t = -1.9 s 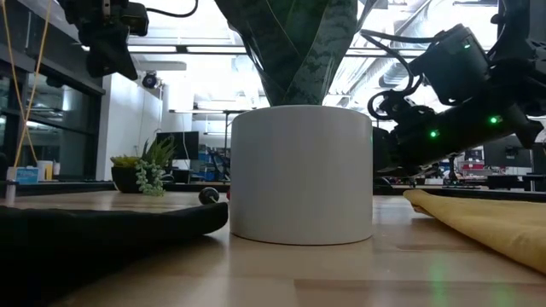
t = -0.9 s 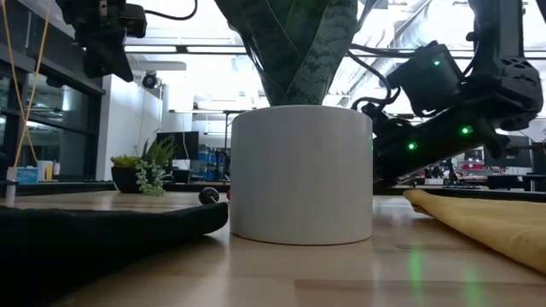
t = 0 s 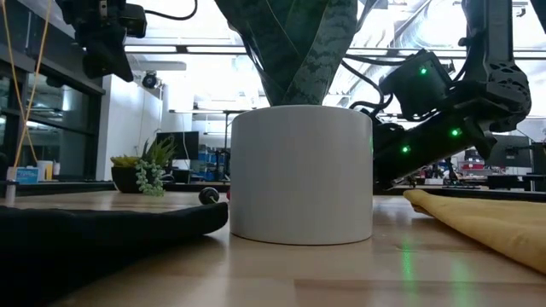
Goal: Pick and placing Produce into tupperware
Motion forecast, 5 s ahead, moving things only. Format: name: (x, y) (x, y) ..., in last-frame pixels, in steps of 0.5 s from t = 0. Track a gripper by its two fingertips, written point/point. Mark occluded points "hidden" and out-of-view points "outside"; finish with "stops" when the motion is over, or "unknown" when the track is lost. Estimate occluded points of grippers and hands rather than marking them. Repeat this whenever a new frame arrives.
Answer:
robot's right gripper: (328, 188)/(337, 188) (327, 192)/(335, 192) (326, 194)/(334, 193) (316, 200)/(325, 199) (314, 197)/(320, 196) (314, 195)/(319, 195) (315, 194)/(320, 194) (336, 177)/(341, 178) (365, 146)/(368, 150) (376, 96)/(379, 101) (377, 55)/(381, 59)

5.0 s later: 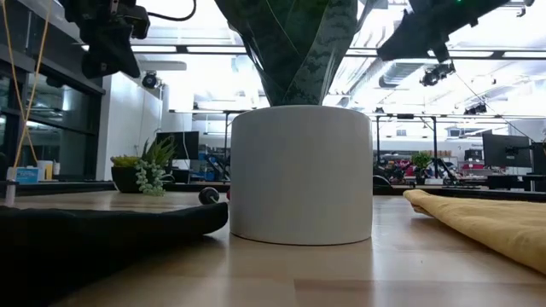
robot's left gripper: (137, 76)/(137, 76) (146, 72)/(146, 72) (141, 71)/(141, 71) (133, 73)/(133, 73) (133, 73)/(133, 73) (134, 74)/(134, 74) (135, 73)/(135, 73) (135, 73)/(135, 73) (135, 73)/(135, 73) (139, 46)/(139, 46) outside
robot's right gripper: (377, 55)/(381, 59) (353, 42)/(356, 47) (326, 57)/(331, 62) (325, 80)/(330, 84) (321, 104)/(328, 108) (323, 131)/(330, 133) (321, 146)/(328, 149) (319, 152)/(327, 154) (313, 150)/(326, 154) (306, 120)/(318, 126) (310, 72)/(322, 78)

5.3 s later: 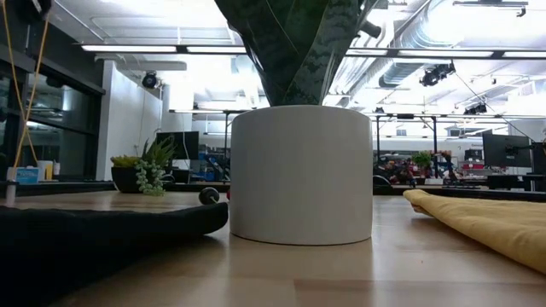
robot's left gripper: outside outside outside outside (115, 22)/(115, 22) (144, 48)/(144, 48) (141, 43)/(141, 43) (142, 47)/(142, 47) (129, 53)/(129, 53) (120, 64)/(120, 64) (113, 97)/(113, 97)
robot's right gripper: (310, 54)/(322, 60) (320, 49)/(333, 55) (326, 47)/(340, 54) (328, 49)/(341, 55) (331, 51)/(343, 56) (339, 56)/(351, 59) (344, 59)/(355, 61) (344, 59)/(355, 61) (345, 57)/(356, 59) stops

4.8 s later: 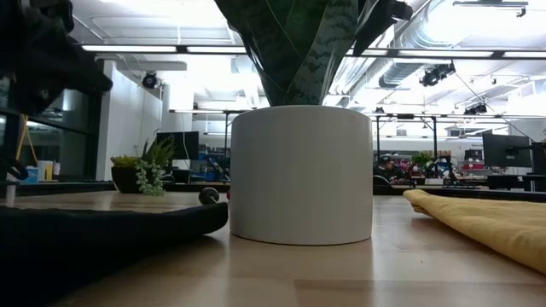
robot's left gripper: (113, 85)/(113, 85) (114, 111)/(114, 111) (109, 133)/(109, 133) (99, 153)/(99, 153) (105, 147)/(105, 147) (106, 158)/(105, 158) (113, 154)/(111, 157) (129, 167)/(131, 170) (137, 164)/(138, 166) (138, 163)/(137, 162) (158, 162)/(158, 160)
robot's right gripper: (345, 54)/(356, 57) (347, 55)/(358, 57) (350, 56)/(360, 58) (352, 56)/(363, 58) (353, 53)/(364, 55) (354, 47)/(366, 50) stops

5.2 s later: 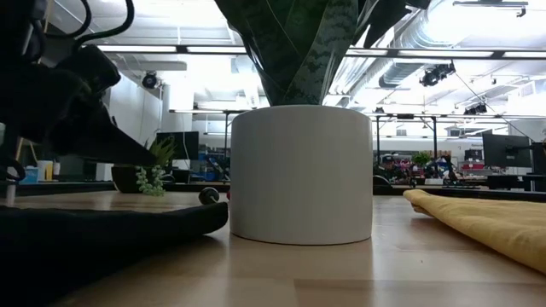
robot's left gripper: (156, 164)/(156, 163) (169, 167)/(166, 167) (183, 176)/(178, 176) (185, 181)/(179, 182) (198, 187)/(189, 190) (204, 197)/(199, 202) (213, 196)/(209, 202) (217, 198)/(215, 201) (216, 198)/(214, 202) stops

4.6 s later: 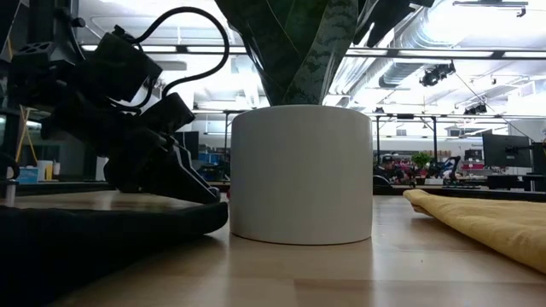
dark purple toy eggplant: (210, 196) (210, 196) (212, 193) (218, 177) (222, 134) (230, 85) (236, 54) hidden hidden hidden hidden
robot's left gripper: (216, 199)/(213, 203) (214, 202)/(212, 204) (215, 200)/(213, 201) (222, 188)/(220, 188) (229, 145)/(229, 143) (232, 87)/(231, 83) (244, 53)/(246, 51) (233, 15)/(234, 13) (220, 5)/(219, 3) outside outside
robot's right gripper: (357, 46)/(370, 48) (357, 46)/(370, 48) (357, 46)/(370, 48) (359, 46)/(372, 48) (359, 46)/(371, 48) (349, 42)/(362, 46) (354, 5)/(365, 15) (344, 6)/(354, 20) outside/(299, 13) outside/(296, 10) outside

